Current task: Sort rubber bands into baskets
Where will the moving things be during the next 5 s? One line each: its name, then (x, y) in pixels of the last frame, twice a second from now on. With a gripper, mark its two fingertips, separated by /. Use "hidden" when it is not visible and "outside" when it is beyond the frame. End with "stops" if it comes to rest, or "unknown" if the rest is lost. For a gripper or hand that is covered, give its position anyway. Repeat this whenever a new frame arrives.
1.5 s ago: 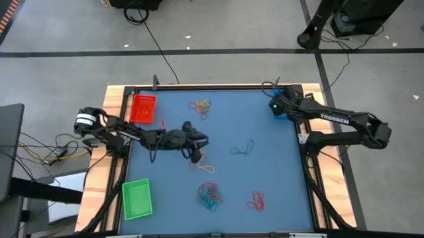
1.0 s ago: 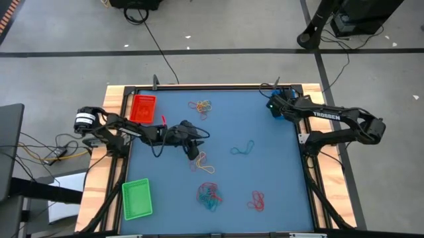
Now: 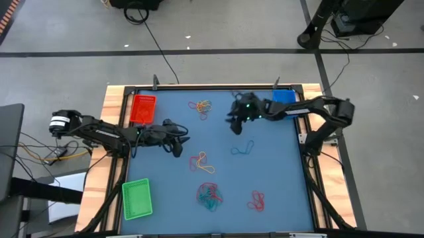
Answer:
robot's left gripper: (188, 134)/(190, 138) (189, 132)/(191, 136) (189, 132)/(191, 136) (188, 131)/(190, 135) (188, 131)/(190, 135) (190, 127)/(192, 132) (189, 129)/(191, 133) (189, 133)/(191, 137) (187, 131)/(189, 134) (185, 122)/(188, 124) (200, 115)/(202, 118)
robot's right gripper: (224, 123)/(226, 118) (217, 160)/(217, 154) (212, 172)/(210, 165) (213, 168)/(213, 167) (217, 155)/(217, 155) (245, 122)/(245, 122) (280, 91)/(280, 91) (290, 91)/(290, 91) (285, 98)/(290, 96) (255, 108)/(259, 104) (244, 120)/(247, 114)

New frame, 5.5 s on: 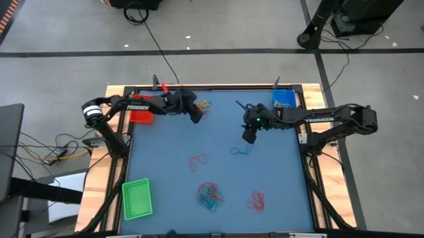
yellow rubber band: (203, 106) (203, 106) (204, 106) (204, 106) (204, 110) (202, 120) (200, 124) (201, 126) stops
yellow rubber band: (204, 106) (204, 106) (204, 106) (205, 105) (205, 109) (202, 118) (200, 123) stops
red rubber band: (198, 110) hidden hidden hidden hidden hidden (199, 124) (200, 126) stops
green rubber band: (205, 108) (205, 108) (205, 108) (206, 108) (207, 111) (208, 122) (208, 132) stops
robot's left gripper: (196, 106)/(199, 108) (198, 111)/(201, 112) (196, 106)/(198, 108) (199, 109)/(201, 111) (201, 113)/(201, 113) (205, 124)/(205, 124) (204, 118)/(204, 118) (205, 123)/(205, 123) (193, 118)/(195, 121) (195, 116)/(197, 120) (198, 118)/(201, 121)
robot's right gripper: (242, 126)/(245, 121) (243, 130)/(246, 124) (243, 131)/(245, 125) (242, 132)/(245, 127) (243, 133)/(246, 128) (241, 144)/(242, 140) (241, 145)/(242, 141) (244, 137)/(246, 132) (231, 130)/(233, 126) (216, 123)/(218, 118) (215, 125)/(217, 120)

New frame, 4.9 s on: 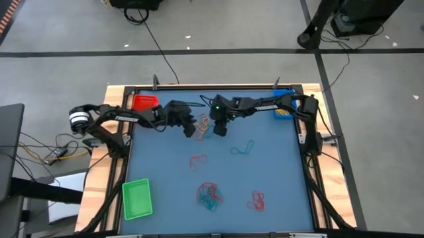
robot's left gripper: (195, 118)/(197, 121) (205, 117)/(207, 120) (205, 116)/(207, 119) (209, 116)/(209, 116) (221, 123)/(222, 123) (222, 126)/(222, 126) (222, 126)/(222, 127) (214, 118)/(215, 123) (205, 127)/(207, 131) (205, 127)/(207, 130) (205, 123)/(207, 127)
robot's right gripper: (214, 124)/(216, 119) (223, 128)/(224, 123) (230, 132)/(231, 128) (231, 136)/(232, 131) (221, 132)/(222, 128) (219, 128)/(220, 125) (225, 125)/(225, 125) (251, 105)/(251, 105) (286, 94)/(286, 94) (285, 103)/(286, 102) (283, 102)/(291, 100)

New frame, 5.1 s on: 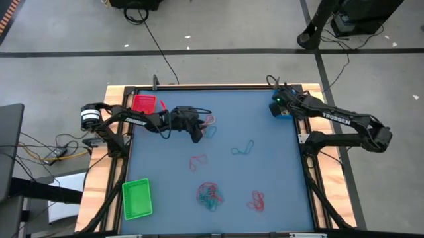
robot's left gripper: (205, 122)/(207, 126) (204, 123)/(206, 127) (208, 119)/(210, 123) (212, 121)/(214, 124) (211, 120)/(213, 123) (213, 122)/(213, 122) (223, 125)/(223, 125) (231, 132)/(231, 132) (236, 134)/(236, 134) (239, 135)/(239, 135) (235, 133)/(235, 136)
robot's right gripper: (282, 101)/(291, 98) (280, 104)/(292, 100) (256, 110)/(264, 104) (252, 117)/(258, 111) (251, 119)/(257, 112) (251, 119)/(256, 113) (246, 124)/(250, 118) (241, 136)/(242, 128) (240, 136)/(241, 128) (240, 135)/(241, 131) (247, 120)/(247, 120)

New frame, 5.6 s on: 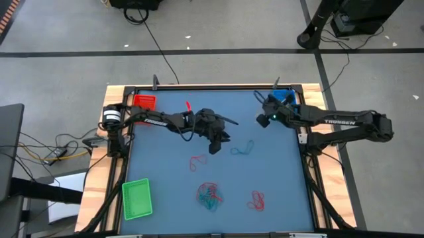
yellow rubber band: (260, 117) hidden (279, 109) (274, 105) (277, 106) hidden hidden hidden (279, 106) (281, 108) hidden
robot's left gripper: (229, 137)/(230, 140) (224, 141)/(225, 144) (223, 143)/(223, 146) (215, 133)/(215, 136) (211, 131)/(212, 134) (208, 132)/(209, 135) (204, 135)/(205, 138) (198, 143)/(199, 146) stops
robot's right gripper: (267, 102)/(267, 102) (287, 90)/(287, 90) (291, 94)/(292, 94) (292, 97)/(293, 97) (295, 93)/(296, 93) (289, 99)/(290, 98) (288, 98)/(296, 92) (287, 96)/(298, 88) (292, 96)/(301, 89) (295, 90)/(303, 84) (282, 110)/(288, 104)

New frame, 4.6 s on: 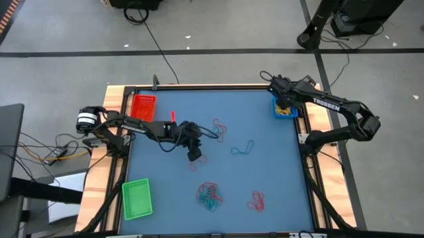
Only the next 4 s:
robot's left gripper: (200, 142)/(202, 144) (200, 144)/(202, 147) (197, 149)/(198, 152) (194, 155)/(194, 158) (194, 154)/(195, 158) (196, 157)/(196, 160) (196, 159)/(196, 159) (178, 164)/(178, 164) (146, 189)/(146, 189)
robot's right gripper: (294, 93)/(301, 88) (283, 109)/(289, 102) (265, 111)/(271, 105) (248, 121)/(253, 114) (244, 133)/(247, 126) (242, 144)/(245, 136) (239, 143)/(242, 136) (236, 147)/(238, 139) (237, 152)/(239, 145)

